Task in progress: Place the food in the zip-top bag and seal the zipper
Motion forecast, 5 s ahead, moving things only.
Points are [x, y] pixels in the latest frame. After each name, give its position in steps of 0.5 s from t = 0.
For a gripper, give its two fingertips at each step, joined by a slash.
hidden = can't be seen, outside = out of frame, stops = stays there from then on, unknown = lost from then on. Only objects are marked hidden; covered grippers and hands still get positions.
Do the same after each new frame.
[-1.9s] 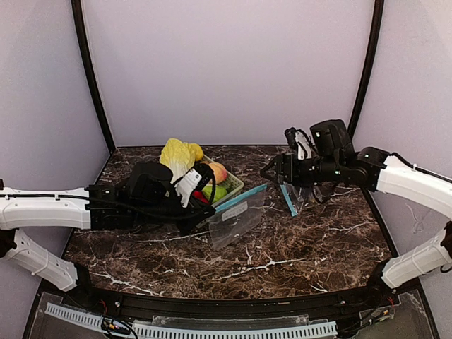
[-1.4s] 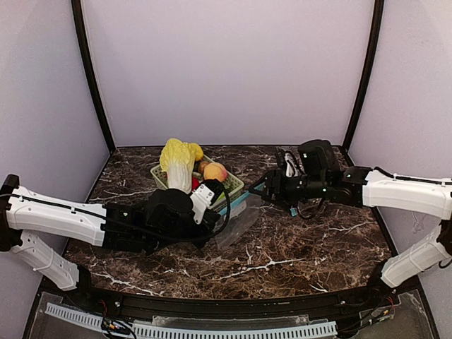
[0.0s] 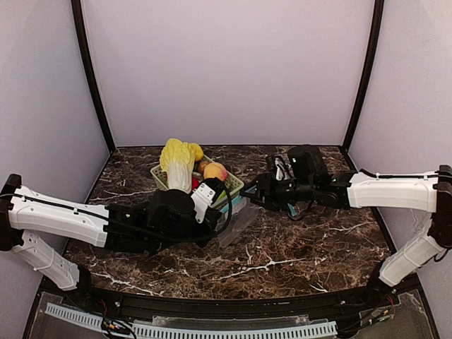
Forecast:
clear zip-top bag with blue zipper: [237, 218] [235, 218] [233, 218] [232, 217] [245, 208] [239, 206] [240, 210] [247, 212] [245, 210] [249, 210] [269, 210]
robot's left gripper: [218, 212]/[220, 214] [218, 212]/[220, 214] [221, 213]/[223, 214] [224, 216]/[226, 217] [211, 205]/[231, 218] [223, 204]/[244, 207] [229, 212]/[243, 213] [226, 213]/[237, 214] [235, 212]/[236, 212] [222, 213]/[223, 213] [230, 203]/[247, 207]
robot's right gripper: [240, 193]/[250, 200] [240, 197]/[248, 203] [238, 197]/[245, 203] [238, 197]/[240, 199] [241, 194]/[241, 194] [241, 198]/[241, 198] [240, 202]/[240, 202] [242, 203]/[242, 203] [245, 201]/[245, 201] [260, 204]/[260, 204] [271, 194]/[271, 194]

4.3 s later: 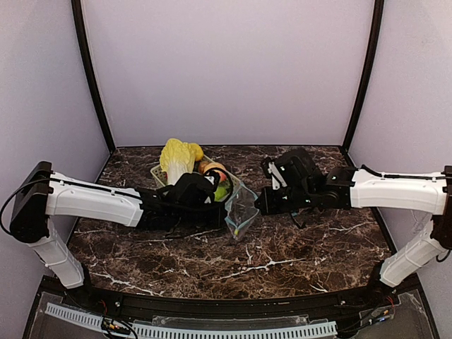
clear zip-top bag with blue zipper: [242, 210] [261, 210] [278, 211] [278, 213] [278, 213] [278, 214] [278, 214] [277, 214] [276, 214] [273, 214] [272, 213]
robot's left gripper: [225, 213]/[225, 213] [228, 213]/[236, 214] [215, 177]/[233, 179] [201, 182]/[218, 184] [197, 183]/[216, 187] [197, 186]/[217, 187] [202, 188]/[221, 188] [200, 167]/[224, 165] [199, 171]/[224, 170] [203, 172]/[223, 172] [205, 168]/[225, 169]
robot's right gripper: [256, 204]/[256, 204] [265, 204]/[265, 204] [274, 201]/[275, 201] [272, 201]/[272, 201] [271, 201]/[272, 201] stops

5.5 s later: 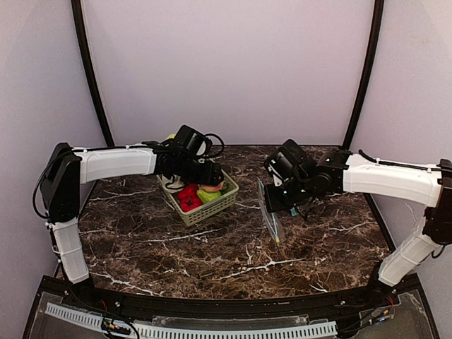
clear zip-top bag with blue zipper: [272, 213] [268, 210] [264, 207] [259, 208] [264, 210] [256, 211] [250, 213] [248, 214] [247, 210] [245, 202] [252, 203]
robot's left gripper: [203, 178]/[223, 179] [199, 174]/[225, 177] [226, 189]/[250, 192] [238, 199]/[260, 196] [232, 196]/[252, 194] [237, 199]/[244, 199] [232, 204]/[233, 204] [237, 211]/[237, 211] [237, 193]/[238, 193] [236, 189]/[236, 189] [233, 204]/[235, 204]
robot's right gripper: [268, 203]/[269, 203] [269, 204]/[269, 204] [263, 198]/[264, 198] [257, 196]/[258, 196] [256, 197]/[256, 197] [261, 197]/[261, 197] [265, 196]/[266, 196] [254, 205]/[266, 203] [254, 210]/[269, 209] [260, 205]/[261, 205] [262, 206]/[262, 206]

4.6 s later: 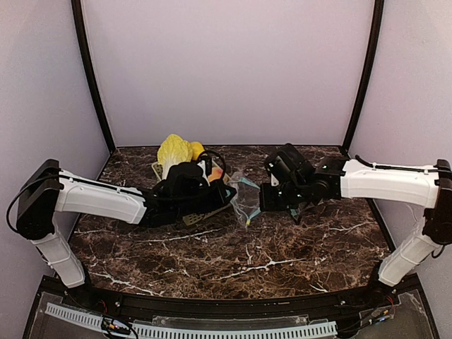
clear zip-top bag with blue zipper: [246, 200] [254, 204] [261, 208] [262, 208] [262, 208] [261, 209] [260, 209] [260, 208] [260, 207] [264, 208] [266, 214]
peach: [216, 179] [216, 179] [216, 179] [216, 179] [216, 179] [216, 171] [218, 158] [226, 160] [240, 176] [247, 187] [248, 193]
robot's left gripper: [234, 191]/[235, 191] [232, 206]/[237, 206] [214, 172]/[237, 172] [204, 173]/[228, 172] [201, 177]/[226, 180] [203, 177]/[224, 180] [205, 170]/[223, 173] [225, 159]/[239, 162] [243, 175]/[253, 176] [239, 190]/[250, 190] [240, 192]/[254, 195]
robot's right gripper: [262, 202]/[262, 202] [262, 210]/[262, 210] [267, 210]/[267, 210] [265, 210]/[265, 210] [264, 211]/[265, 211] [263, 211]/[264, 211] [264, 211]/[264, 211] [259, 209]/[259, 209] stops

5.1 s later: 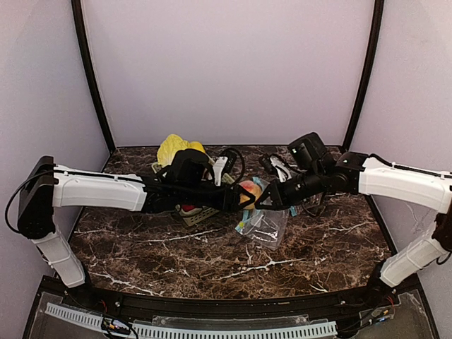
clear zip-top bag with blue zipper: [266, 215] [267, 222] [267, 227] [268, 229] [276, 235] [278, 237] [278, 237] [279, 236] [273, 233] [263, 229] [256, 232]
peach: [248, 194] [249, 206] [249, 214] [253, 219] [248, 220] [240, 216] [229, 210] [219, 205] [227, 201] [237, 196] [240, 195]
robot's left gripper: [239, 197]/[254, 200] [242, 208]/[256, 213] [245, 216]/[254, 224] [244, 220]/[253, 227] [240, 222]/[251, 229] [228, 214]/[241, 218] [215, 203]/[229, 204] [210, 207]/[223, 208] [212, 204]/[224, 206] [236, 195]/[247, 196] [232, 198]/[244, 199]
robot's right gripper: [256, 205]/[256, 205] [255, 209]/[256, 209] [255, 216]/[255, 216] [251, 214]/[252, 213] [257, 205]/[269, 202] [273, 238]/[285, 228] [273, 263]/[284, 251] [276, 246]/[279, 243] [262, 227]/[262, 227] [251, 215]/[251, 215] [251, 212]/[252, 212]

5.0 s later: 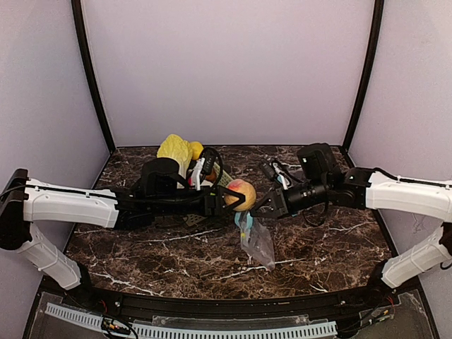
clear zip-top bag with blue zipper: [256, 232] [265, 226] [272, 222] [278, 218] [281, 210] [281, 206] [277, 210] [273, 214] [269, 221] [273, 220] [275, 218]
peach: [240, 195] [241, 202] [247, 207] [257, 211] [266, 214] [269, 215] [263, 214] [254, 207] [264, 212] [266, 211] [268, 210]
robot's left gripper: [232, 198]/[244, 199] [233, 207]/[245, 208] [241, 214]/[251, 219] [251, 213]/[258, 219] [258, 213]/[266, 219] [261, 214]/[270, 219] [254, 212]/[264, 217] [245, 205]/[255, 209] [253, 210]/[261, 217] [245, 200]/[255, 208] [223, 191]/[233, 199]
robot's right gripper: [251, 212]/[251, 212] [251, 205]/[252, 205] [251, 209]/[251, 209] [251, 201]/[251, 201] [255, 190]/[255, 190] [254, 186]/[254, 186] [251, 191]/[258, 189] [254, 195]/[261, 193] [243, 205]/[248, 202] [246, 201]/[250, 199] [254, 198]/[257, 198]

